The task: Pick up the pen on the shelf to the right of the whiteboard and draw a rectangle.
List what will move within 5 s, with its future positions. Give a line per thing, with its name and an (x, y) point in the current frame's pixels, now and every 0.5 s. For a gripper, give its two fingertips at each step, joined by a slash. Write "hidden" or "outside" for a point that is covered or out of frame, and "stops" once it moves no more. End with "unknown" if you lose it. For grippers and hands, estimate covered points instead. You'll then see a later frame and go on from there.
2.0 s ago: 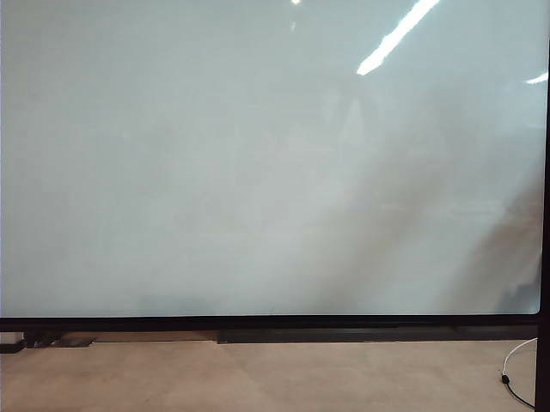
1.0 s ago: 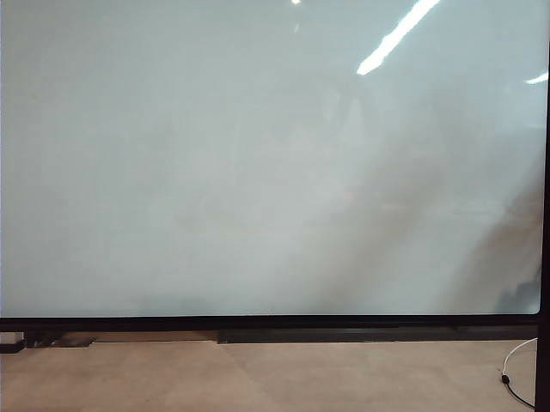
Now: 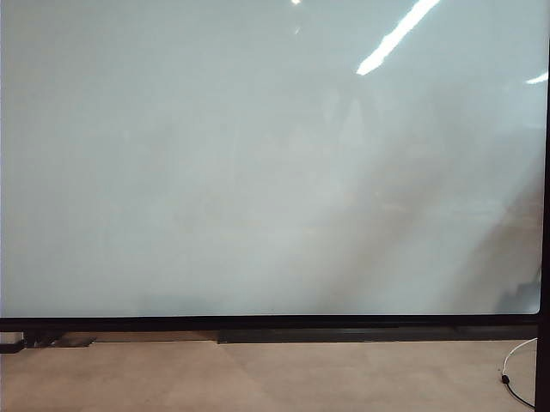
black and white marker pen: hidden hidden hidden hidden (402, 38) (303, 94) (259, 146) (246, 161) (254, 167) (258, 165) (260, 157)
robot's right gripper: outside outside outside outside outside (303, 65)/(307, 62) (257, 116)/(259, 113) (242, 134)/(243, 131) (253, 145)/(254, 141) (259, 143)/(259, 139) (262, 140)/(263, 136)

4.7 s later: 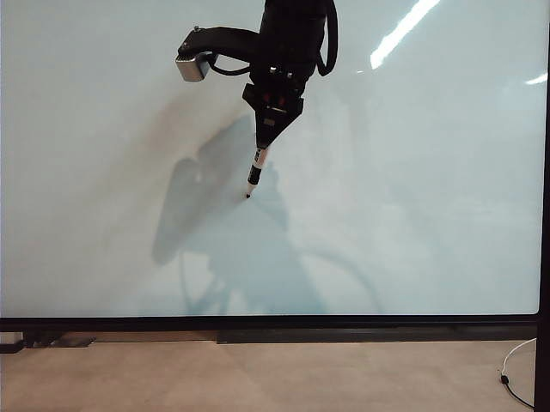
black and white marker pen: (259, 163) (261, 151) (262, 135) (263, 115) (264, 88) (266, 87) (257, 112) (273, 105) (271, 92) (282, 103) (291, 108)
robot's right gripper: (261, 142)/(261, 138) (263, 131)/(264, 127) (264, 111)/(265, 107) (268, 91)/(269, 87) (270, 62)/(271, 58) (267, 62)/(268, 59) (286, 121)/(287, 118) (279, 76)/(283, 75) (292, 61)/(296, 63) (292, 88)/(295, 91) (309, 99)/(313, 101)

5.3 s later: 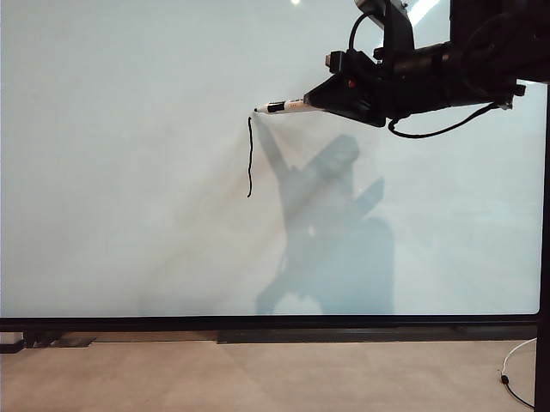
black and white marker pen: (292, 106) (285, 109) (281, 112) (280, 112) (301, 110) (334, 108) (364, 104) (348, 120) (292, 167) (273, 188) (282, 191)
robot's right gripper: (309, 96)/(312, 98) (308, 104)/(312, 105) (299, 105)/(302, 107) (300, 103)/(304, 104) (324, 100)/(328, 101) (355, 95)/(359, 96) (388, 89)/(392, 90) (360, 83)/(364, 85) (312, 158)/(316, 159) (287, 182)/(291, 183) (302, 185)/(306, 186)

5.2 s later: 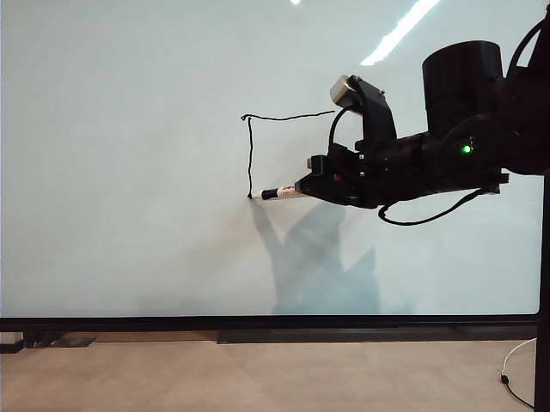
black and white marker pen: (285, 192) (293, 192) (316, 188) (353, 190) (381, 174) (407, 122) (416, 143) (385, 163) (371, 161) (360, 165) (358, 166)
robot's right gripper: (302, 186)/(306, 187) (312, 183)/(316, 184) (335, 177)/(338, 178) (380, 176)/(384, 176) (396, 176)/(400, 176) (433, 100)/(437, 97) (426, 130)/(428, 127) (391, 134)/(393, 130) (375, 148)/(376, 145) (366, 142)/(367, 138) (364, 144)/(365, 140)

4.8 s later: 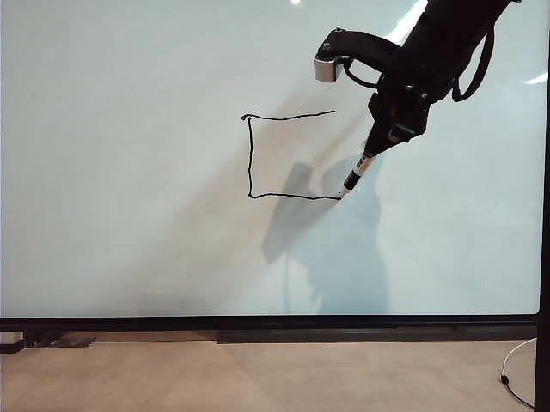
black and white marker pen: (359, 169) (357, 161) (360, 145) (360, 124) (357, 100) (359, 77) (392, 21) hidden hidden hidden hidden
robot's right gripper: (365, 146)/(366, 142) (363, 137)/(364, 133) (366, 120)/(368, 116) (364, 98)/(365, 94) (361, 75)/(362, 71) (363, 53)/(365, 49) outside outside outside outside outside

